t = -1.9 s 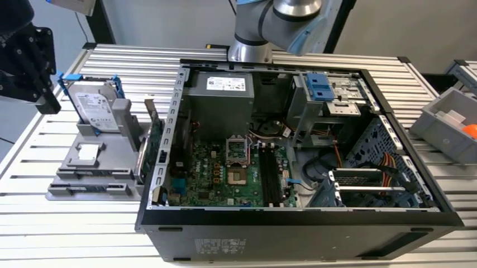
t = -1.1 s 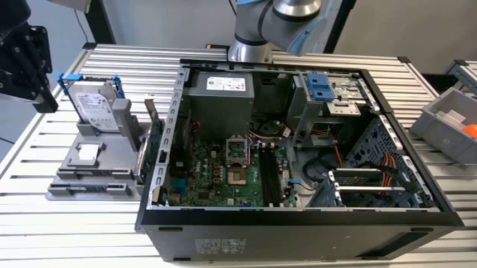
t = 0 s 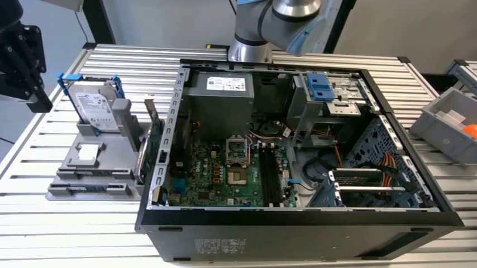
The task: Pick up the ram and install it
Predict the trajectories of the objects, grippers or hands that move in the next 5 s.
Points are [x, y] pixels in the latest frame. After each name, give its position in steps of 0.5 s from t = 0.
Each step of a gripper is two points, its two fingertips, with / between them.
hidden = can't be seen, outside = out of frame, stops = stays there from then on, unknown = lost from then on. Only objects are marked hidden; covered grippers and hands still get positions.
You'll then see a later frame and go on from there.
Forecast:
gripper: [44, 108]/[44, 108] [44, 108]/[44, 108] [44, 108]/[44, 108] [50, 81]/[27, 124] [50, 81]/[27, 124] [50, 81]/[27, 124] [50, 81]/[27, 124] [51, 81]/[27, 125] [53, 83]/[27, 126] [55, 84]/[28, 128] [57, 86]/[30, 129]

